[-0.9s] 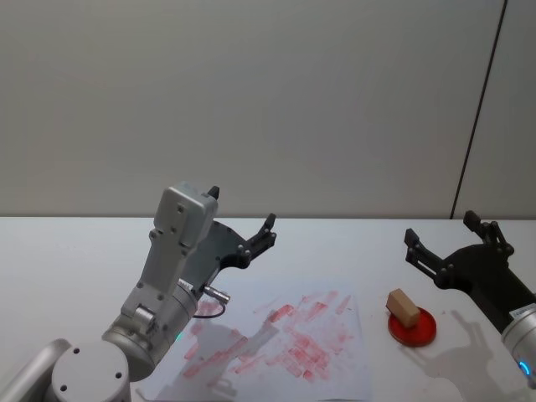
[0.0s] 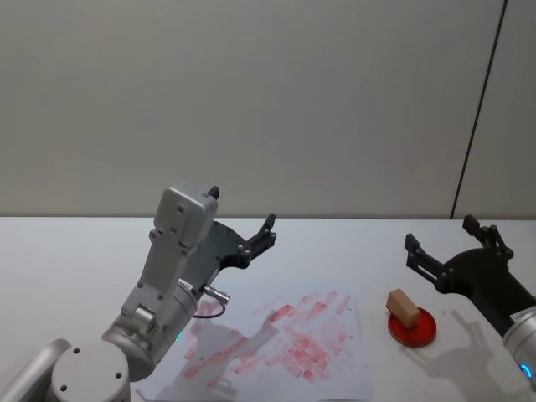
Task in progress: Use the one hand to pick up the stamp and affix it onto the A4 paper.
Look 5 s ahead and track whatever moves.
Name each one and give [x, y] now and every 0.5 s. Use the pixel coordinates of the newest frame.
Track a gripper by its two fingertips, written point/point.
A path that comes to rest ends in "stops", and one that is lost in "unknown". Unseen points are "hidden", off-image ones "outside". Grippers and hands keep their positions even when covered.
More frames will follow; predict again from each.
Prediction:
wooden stamp: [403, 307] [403, 307] [403, 307] [402, 306] [399, 302] [396, 297] [383, 305] [364, 323] [344, 340] [343, 350] [346, 358]
robot's right gripper: [411, 239]/[465, 220] [406, 268]/[455, 247] [390, 296]/[434, 272] [379, 310]/[418, 286] [388, 308]/[410, 295] [395, 299]/[404, 294] [370, 285]/[379, 279] [337, 308]/[345, 300] [333, 342]/[340, 333] [341, 357]/[349, 348] [341, 365]/[348, 355]

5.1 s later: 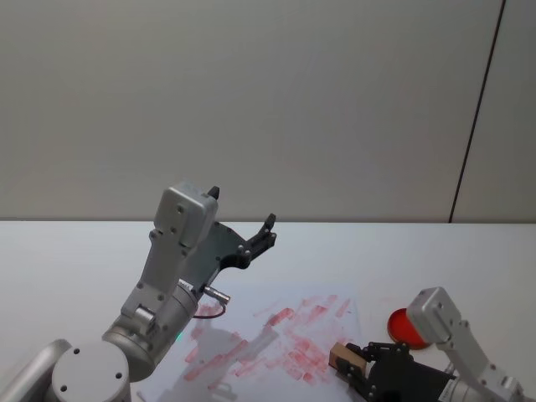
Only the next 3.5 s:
wooden stamp: [347, 359] [351, 329] [367, 289] [398, 273] [409, 294] [415, 305] [414, 310] [412, 311]
robot's right gripper: [341, 365]/[348, 356] [341, 356]/[348, 347] [361, 288]/[370, 281] [396, 269]/[405, 262] [405, 291]/[414, 284] [409, 304]/[418, 297] [403, 310]/[422, 295] [391, 288]/[430, 262]

